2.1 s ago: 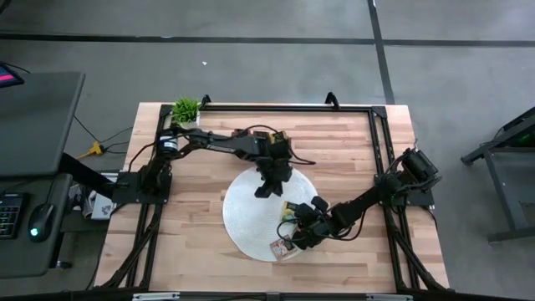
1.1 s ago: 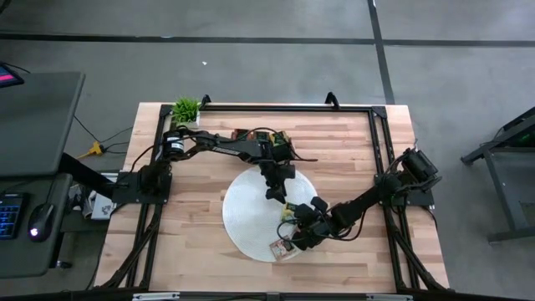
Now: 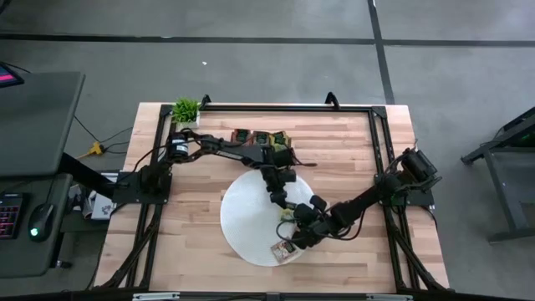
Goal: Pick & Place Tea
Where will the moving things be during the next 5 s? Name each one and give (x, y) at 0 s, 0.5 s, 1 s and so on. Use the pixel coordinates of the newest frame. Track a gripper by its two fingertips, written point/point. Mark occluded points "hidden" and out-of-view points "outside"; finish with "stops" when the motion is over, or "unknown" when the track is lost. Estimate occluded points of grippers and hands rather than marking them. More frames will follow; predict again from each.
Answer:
yellow-green tea packet: (288, 212) (286, 210) (285, 211) (284, 205) (284, 168) (280, 146) stops
robot's left gripper: (284, 202)/(286, 208) (285, 204)/(286, 210) (285, 208)/(285, 208) (284, 205)/(284, 205) (283, 169)/(283, 169) (280, 137)/(280, 137) (280, 137)/(280, 137) (280, 137)/(280, 137) (281, 139)/(281, 139) (280, 145)/(280, 145) (280, 141)/(280, 145)
robot's right gripper: (294, 219)/(294, 219) (291, 217)/(291, 217) (291, 217)/(291, 217) (296, 215)/(296, 215) (308, 212)/(308, 212) stops

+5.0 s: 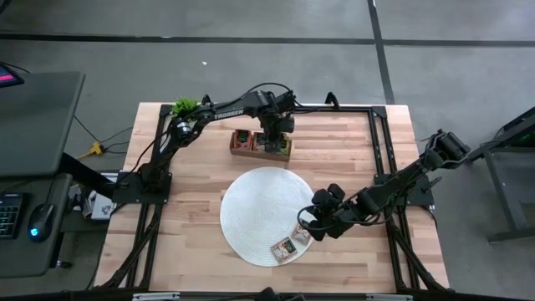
robot's left gripper: (280, 141)/(280, 145) (281, 125)/(280, 132) (281, 139)/(279, 146) (295, 176)/(292, 185) (284, 211)/(283, 220) (277, 240)/(277, 243) (295, 253)/(295, 253) (306, 249)/(306, 249) (280, 255)/(280, 255) (278, 251)/(278, 251) (279, 251)/(279, 251)
robot's right gripper: (307, 209)/(307, 209) (307, 209)/(307, 209) (312, 218)/(312, 218) (314, 231)/(314, 231) (316, 237)/(316, 237) (313, 238)/(313, 238) (317, 233)/(317, 233) (348, 214)/(348, 214) (344, 211)/(344, 211) (329, 224)/(329, 224) (328, 222)/(328, 222)

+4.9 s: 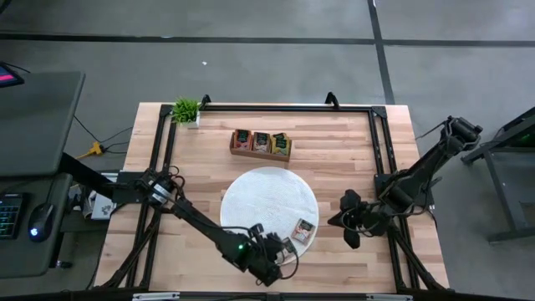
pale pink tea packet: (284, 250) (288, 252) (290, 253) (290, 253) (290, 253) (290, 253) (290, 255) (290, 256) (295, 250) (292, 221) (281, 180)
robot's left gripper: (278, 250)/(278, 250) (281, 257)/(281, 257) (280, 257)/(280, 257) (280, 257)/(280, 257) (281, 257)/(281, 257) (282, 257)/(282, 257) (286, 257)/(286, 257) (284, 256)/(284, 256) (262, 225)/(262, 225) (252, 221)/(252, 221) (260, 207)/(260, 207)
robot's right gripper: (328, 223)/(328, 223) (328, 222)/(328, 222) (316, 241)/(316, 238) (302, 251)/(304, 246) (296, 255)/(298, 250) (295, 254)/(298, 249) (296, 251)/(297, 251) (296, 251)/(296, 251) (297, 251)/(297, 251) (311, 212)/(311, 212) (310, 153)/(310, 153)

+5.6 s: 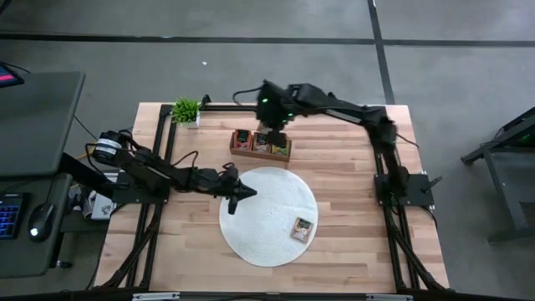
pale pink tea packet: (267, 131) (265, 135) (262, 138) (260, 141) (263, 142) stops
robot's left gripper: (258, 194)/(258, 194) (255, 199)/(255, 199) (255, 199)/(255, 199) (254, 199)/(254, 199) (254, 199)/(254, 199) (254, 199)/(254, 199) (256, 199)/(256, 199) (266, 202)/(266, 202) (286, 214)/(286, 214) (302, 228)/(302, 228) (304, 234)/(304, 234)
robot's right gripper: (270, 124)/(270, 124) (264, 137)/(264, 137) (260, 139)/(260, 139) (263, 143)/(263, 143) (265, 144)/(265, 141) (266, 137)/(266, 130) (285, 139)/(286, 132) (308, 164)/(310, 157) (318, 179)/(320, 173) (324, 186)/(326, 179) (326, 191)/(326, 184)

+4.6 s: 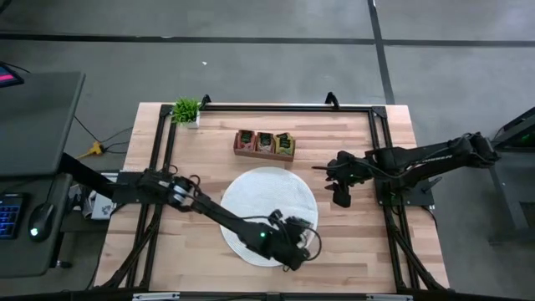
robot's left gripper: (305, 230)/(305, 230) (302, 235)/(302, 235) (300, 239)/(300, 239) stops
robot's right gripper: (325, 188)/(326, 181) (326, 191)/(326, 184) (326, 190)/(326, 183) (325, 202)/(325, 196) (318, 213)/(318, 206) (310, 227)/(310, 216) (308, 228)/(307, 217) (310, 235)/(309, 224) (308, 232)/(307, 227) stops

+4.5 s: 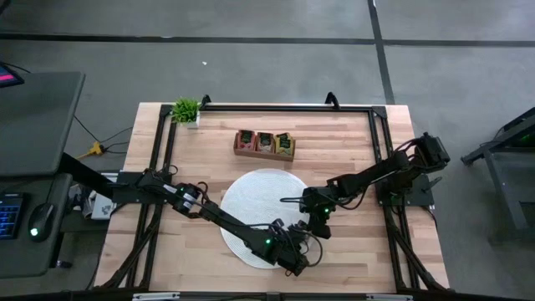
pale pink tea packet: (303, 232) (303, 232) (306, 231) (302, 214) (286, 171) (268, 144) (263, 141) (263, 142) (265, 143) (269, 144) (270, 144)
robot's left gripper: (298, 241)/(298, 241) (297, 241)/(297, 241) (264, 224)/(264, 224) (258, 207)/(258, 207) (233, 181)/(233, 181) (231, 175)/(231, 175) (228, 169)/(228, 169) (217, 161)/(217, 161) (205, 156)/(205, 156) (200, 155)/(200, 155) (200, 155)/(200, 155)
robot's right gripper: (308, 230)/(308, 230) (309, 229)/(309, 229) (311, 229)/(311, 229) (310, 220)/(310, 220) (293, 166)/(293, 166) (276, 140)/(276, 140) (272, 140)/(272, 140) (270, 139)/(270, 139) (274, 144)/(274, 144) (275, 143)/(275, 143) (275, 145)/(275, 138)

